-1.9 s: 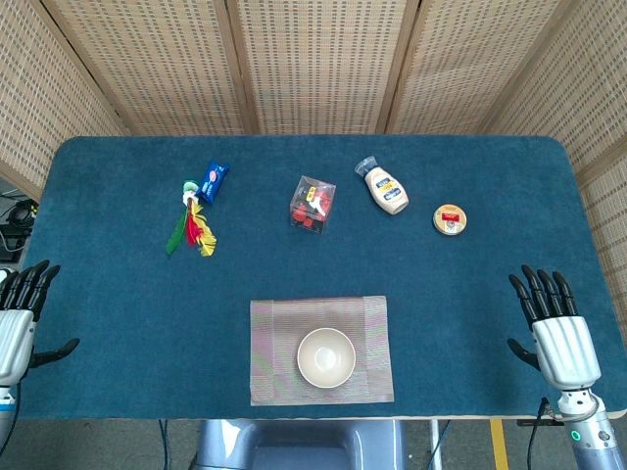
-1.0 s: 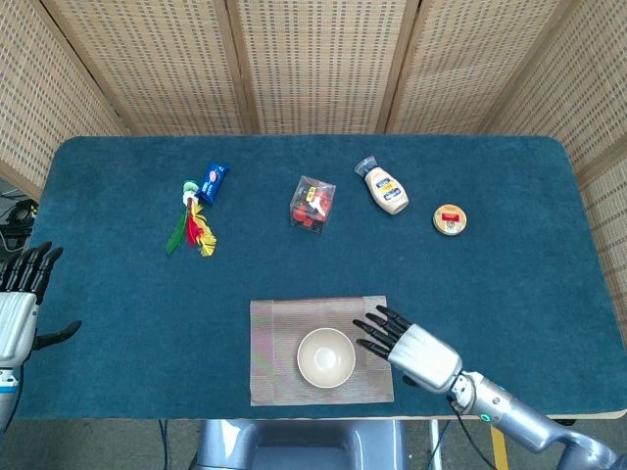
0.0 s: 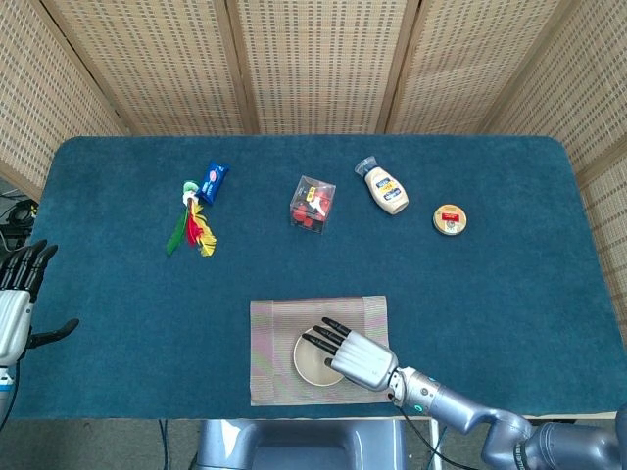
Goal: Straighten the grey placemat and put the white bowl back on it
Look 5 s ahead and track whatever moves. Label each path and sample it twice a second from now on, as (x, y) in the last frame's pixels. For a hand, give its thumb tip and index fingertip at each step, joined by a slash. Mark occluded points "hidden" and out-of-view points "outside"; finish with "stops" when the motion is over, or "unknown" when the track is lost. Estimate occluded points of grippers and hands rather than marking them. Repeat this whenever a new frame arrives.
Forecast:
white bowl: (321, 356) (333, 303) (437, 235) (489, 250) (487, 260) stops
left robot hand: (78, 320)/(57, 246) (78, 320)/(58, 246) (80, 322)/(60, 248) (81, 323)/(62, 249) (89, 325)/(73, 252) (168, 362)/(186, 317) (211, 385)/(232, 359) (239, 398)/(258, 383) (249, 397)/(264, 388) (257, 399)/(267, 392) (261, 395)/(269, 390)
right robot hand: (336, 371)/(325, 361) (351, 327)/(341, 309) (443, 270)/(441, 257) (489, 281)/(489, 269) (484, 293)/(482, 225) (516, 329)/(531, 261) (518, 339)/(530, 272) stops

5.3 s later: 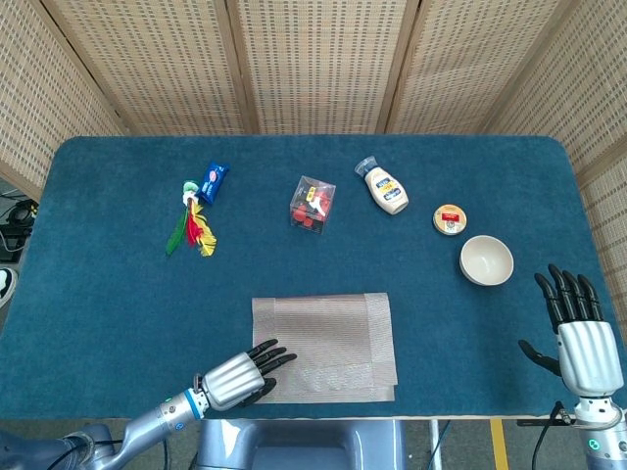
grey woven placemat: (324, 348) (324, 345) (311, 328) (276, 282) (248, 280) stops
left robot hand: (264, 394)/(269, 389) (263, 363)/(269, 356) (237, 290)/(243, 280) (180, 237)/(182, 228) (134, 248)/(123, 214) (104, 283)/(78, 212) (84, 312)/(57, 238) (83, 313)/(60, 240) (85, 314)/(63, 240) (87, 314)/(65, 241) (90, 315)/(68, 241)
right robot hand: (519, 342)/(535, 274) (519, 342)/(535, 275) (518, 343)/(534, 276) (517, 344)/(532, 277) (502, 348)/(505, 282) (461, 348)/(437, 293) (403, 342)/(365, 299) (360, 321)/(334, 295) (333, 305)/(316, 290) (323, 302)/(308, 289) (318, 307)/(307, 298)

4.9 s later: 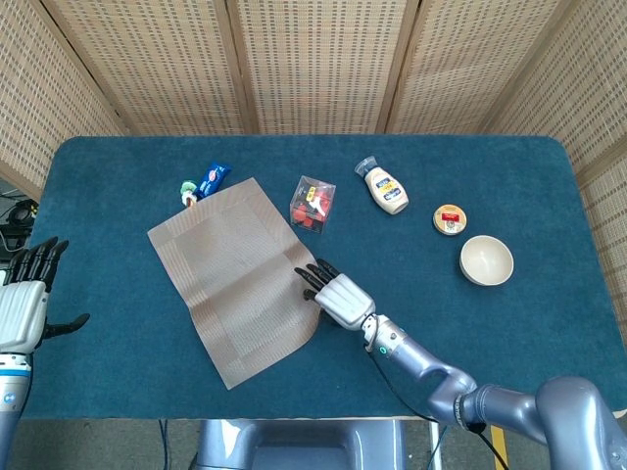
grey woven placemat: (244, 281) (247, 285) (303, 322) (340, 313) (360, 299) (361, 301) (361, 301) (361, 301) (361, 301) (362, 300) (368, 299)
left robot hand: (89, 315)/(68, 241) (91, 315)/(71, 242) (96, 320)/(78, 246) (98, 320)/(81, 246) (99, 319)/(82, 246) (112, 321)/(103, 249) (159, 321)/(168, 263) (219, 314)/(246, 280) (249, 309)/(276, 284) (262, 311)/(288, 290) (273, 311)/(298, 294)
right robot hand: (316, 305)/(305, 296) (324, 318)/(315, 308) (392, 342)/(381, 333) (420, 292)/(412, 282) (410, 236)/(403, 227) (463, 257)/(448, 212) (510, 318)/(512, 249) (517, 344)/(531, 273) stops

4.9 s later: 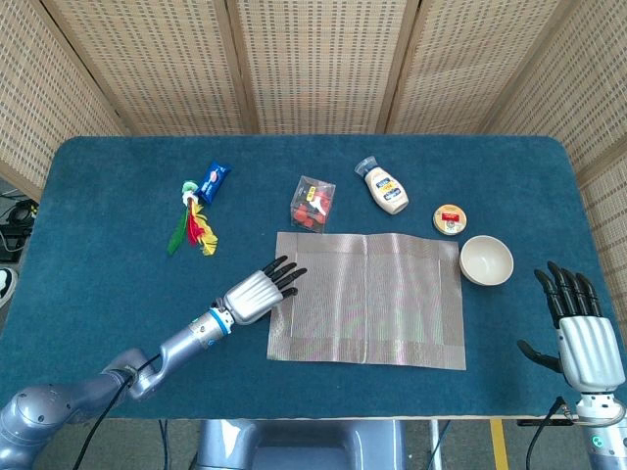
grey woven placemat: (366, 300) (374, 299) (375, 299) (372, 302) (346, 309) (317, 316) (301, 319) (296, 320) stops
left robot hand: (271, 311)/(297, 293) (280, 311)/(301, 299) (288, 310)/(299, 300) (286, 312)/(294, 305) (263, 322)/(271, 316) (235, 331)/(243, 324) (216, 330)/(225, 322) (186, 334)/(220, 295) (142, 319)/(155, 256) (110, 319)/(102, 247) (98, 318)/(83, 245)
right robot hand: (518, 342)/(535, 270) (517, 343)/(536, 271) (516, 344)/(534, 272) (514, 346)/(532, 274) (511, 348)/(529, 277) (510, 349)/(527, 278) (509, 350)/(525, 279) (510, 350)/(527, 278) (514, 341)/(524, 271) (509, 317)/(509, 261) (497, 296)/(494, 266)

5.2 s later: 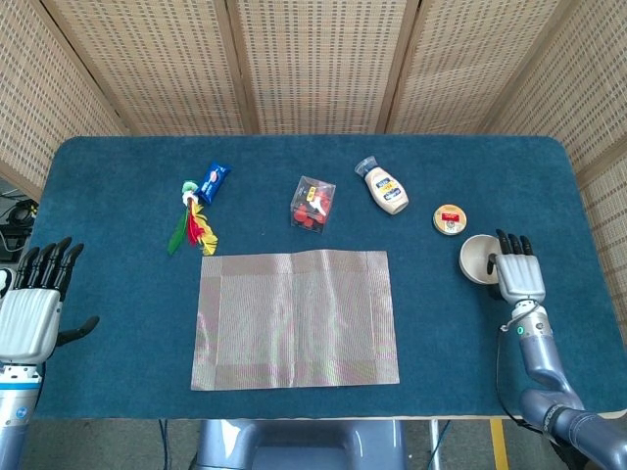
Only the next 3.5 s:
white bowl: (486, 259) (469, 252) (373, 287) (298, 309) (284, 314) (288, 313) (294, 310) (294, 310)
left robot hand: (98, 317)/(83, 244) (98, 317)/(82, 244) (98, 317)/(80, 243) (97, 316)/(80, 240) (100, 316)/(84, 241) (100, 318)/(85, 242) (100, 319)/(84, 243) (90, 338)/(70, 264)
right robot hand: (492, 289)/(489, 271) (474, 285)/(471, 272) (389, 314)/(379, 297) (316, 326)/(301, 310) (299, 328)/(284, 315) (317, 324)/(296, 303) (342, 318)/(312, 287) (480, 316)/(460, 254)

